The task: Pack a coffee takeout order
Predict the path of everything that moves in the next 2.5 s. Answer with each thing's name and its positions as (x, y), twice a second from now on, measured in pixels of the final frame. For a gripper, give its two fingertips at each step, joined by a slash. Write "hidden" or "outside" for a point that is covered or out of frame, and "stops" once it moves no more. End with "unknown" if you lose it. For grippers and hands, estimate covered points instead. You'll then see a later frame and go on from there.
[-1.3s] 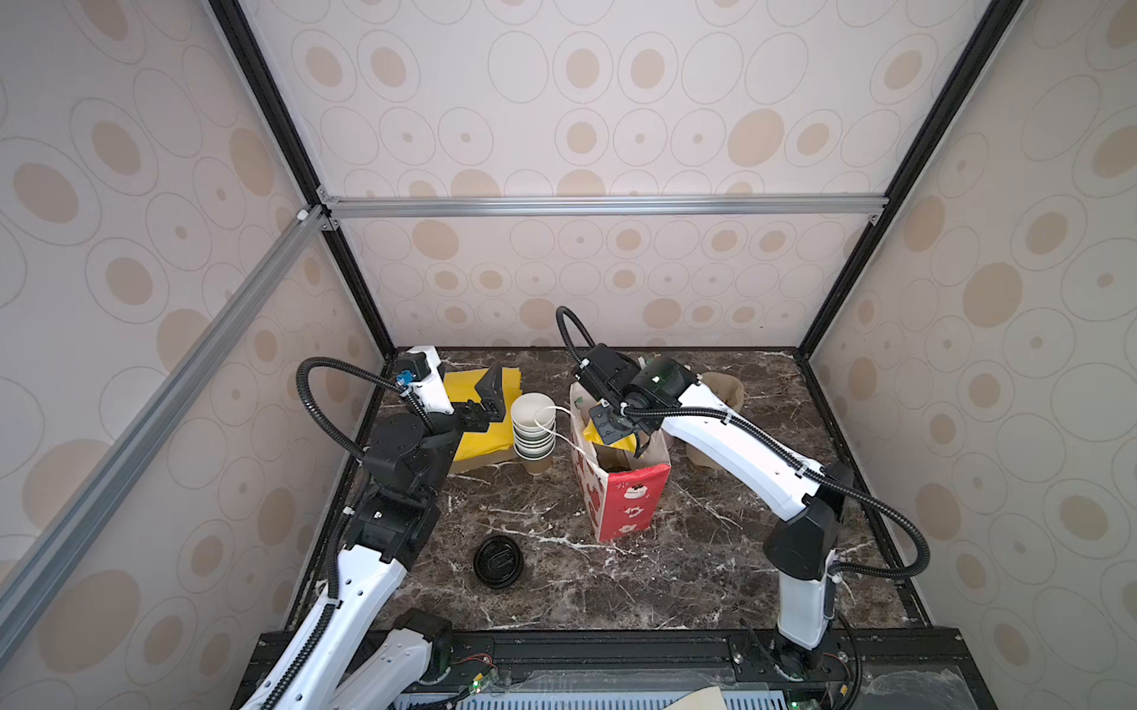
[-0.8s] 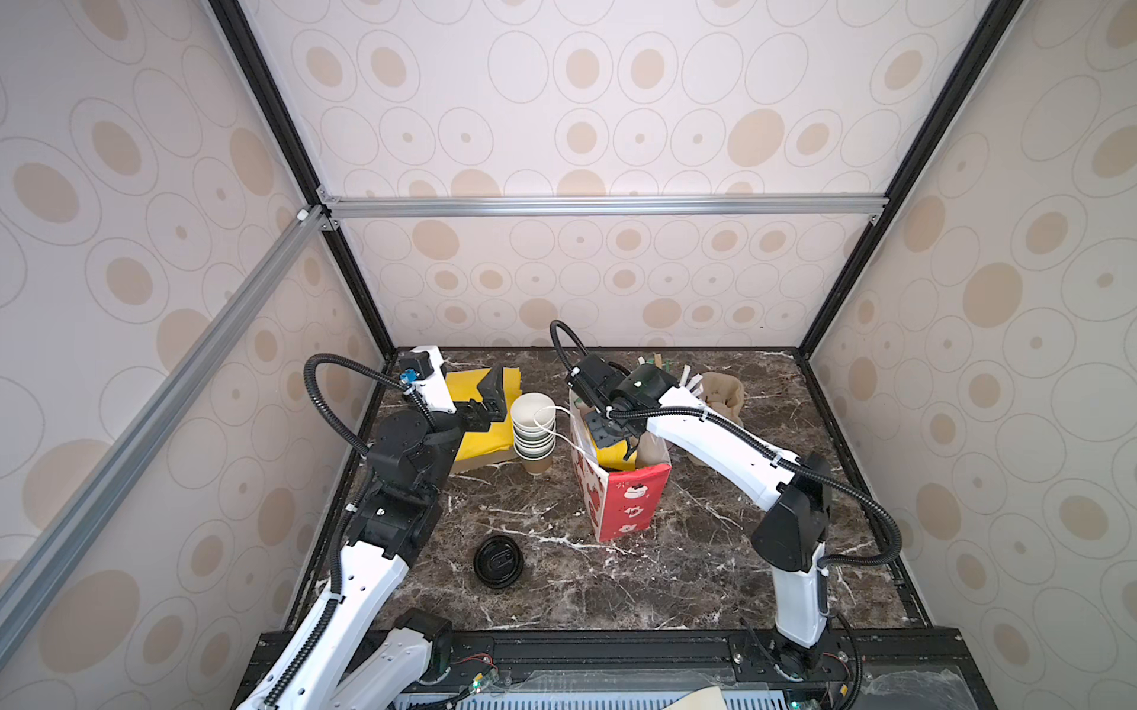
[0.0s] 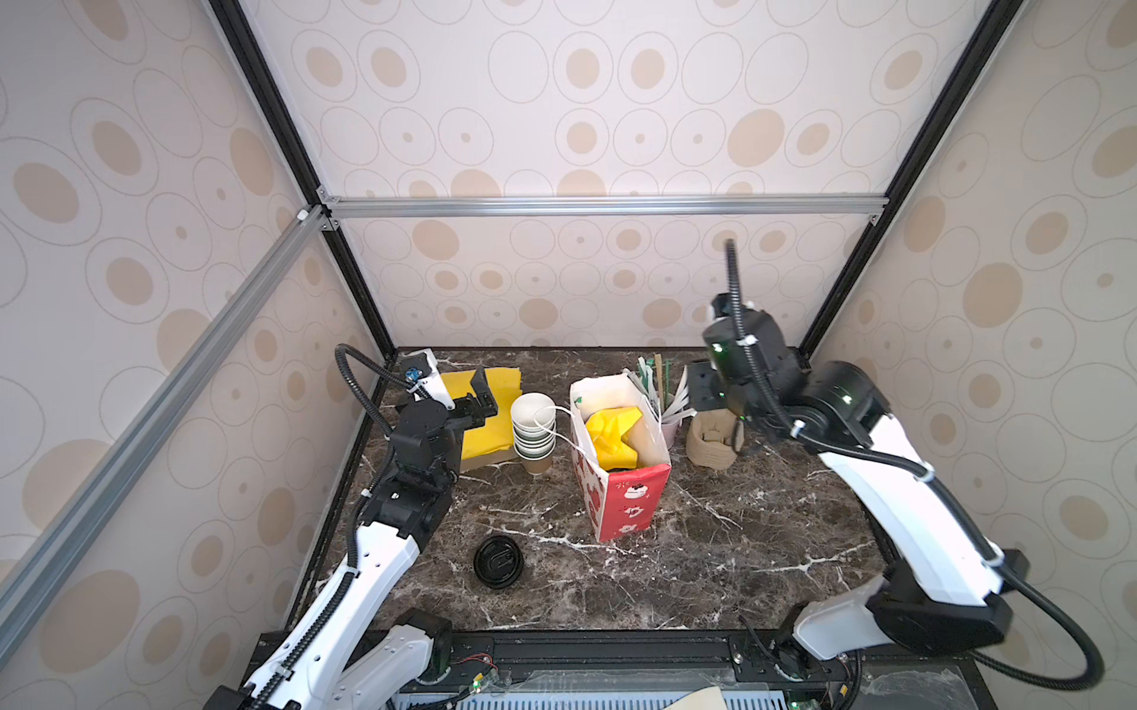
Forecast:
robot's left gripper: (429, 381)/(481, 368) (411, 447)/(457, 428) (405, 461)/(453, 447) (426, 456)/(472, 452) (422, 448)/(467, 443) (431, 438)/(476, 438)
robot's right gripper: (691, 370)/(726, 365) (785, 472)/(821, 482) (737, 457)/(768, 460) (731, 446)/(775, 451) stops

